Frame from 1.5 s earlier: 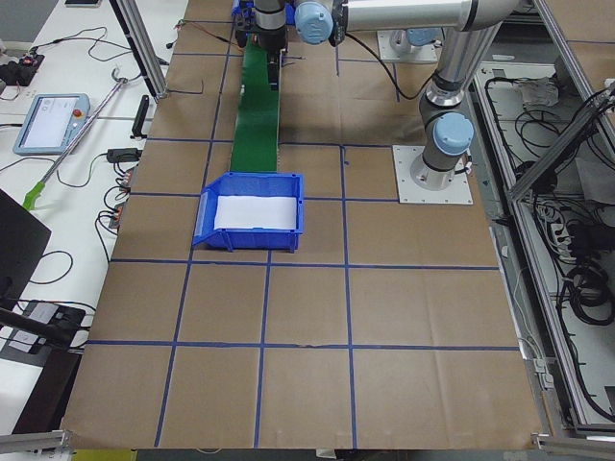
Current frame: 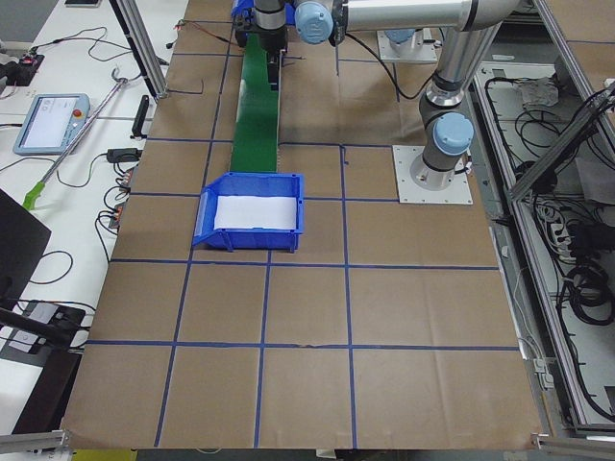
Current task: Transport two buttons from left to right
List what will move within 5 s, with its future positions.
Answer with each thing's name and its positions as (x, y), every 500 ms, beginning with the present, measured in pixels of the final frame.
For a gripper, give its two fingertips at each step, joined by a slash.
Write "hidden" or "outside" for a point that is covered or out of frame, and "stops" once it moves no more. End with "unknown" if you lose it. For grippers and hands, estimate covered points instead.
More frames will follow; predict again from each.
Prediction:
robot's right gripper: outside outside (265, 1)/outside (265, 3)/outside (264, 3)/outside outside outside outside outside outside outside

